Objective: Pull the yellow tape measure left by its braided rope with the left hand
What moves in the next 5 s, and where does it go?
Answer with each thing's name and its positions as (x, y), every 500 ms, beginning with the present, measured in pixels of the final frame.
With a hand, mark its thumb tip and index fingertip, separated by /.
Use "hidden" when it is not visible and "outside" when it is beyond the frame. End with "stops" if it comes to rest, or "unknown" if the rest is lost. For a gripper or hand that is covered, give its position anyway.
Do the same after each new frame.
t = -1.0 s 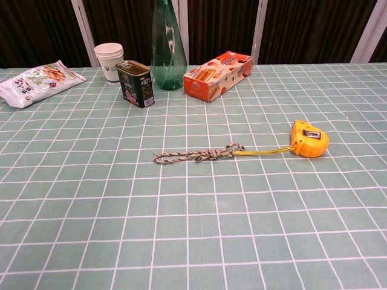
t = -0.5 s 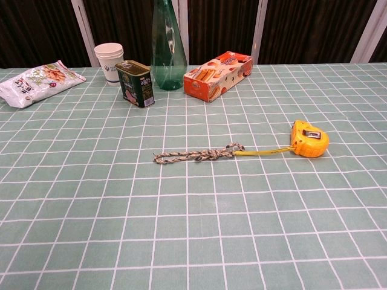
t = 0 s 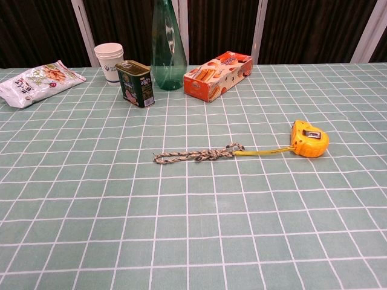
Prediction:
yellow tape measure: (309, 140) (309, 140) (309, 140) (309, 140) (309, 140) (309, 140) (309, 140) (309, 140) (279, 142) (183, 145) (87, 148)
braided rope: (200, 155) (200, 155) (200, 155) (200, 155) (200, 155) (200, 155) (200, 155) (199, 154) (167, 125) (68, 114) hidden
five-fingered robot hand: outside (38, 123)/(62, 105) (113, 149)/(127, 132) (144, 157)/(153, 146) (158, 162)/(163, 155) (157, 164)/(161, 158) (156, 163)/(158, 159) (155, 153)/(157, 150) (116, 117)/(119, 114) outside outside

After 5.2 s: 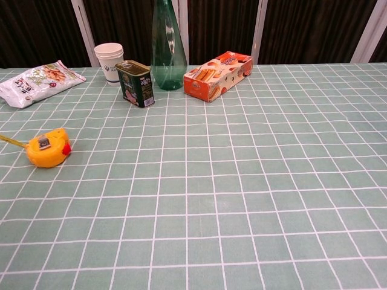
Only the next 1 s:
yellow tape measure: (48, 149) (36, 149) (36, 149)

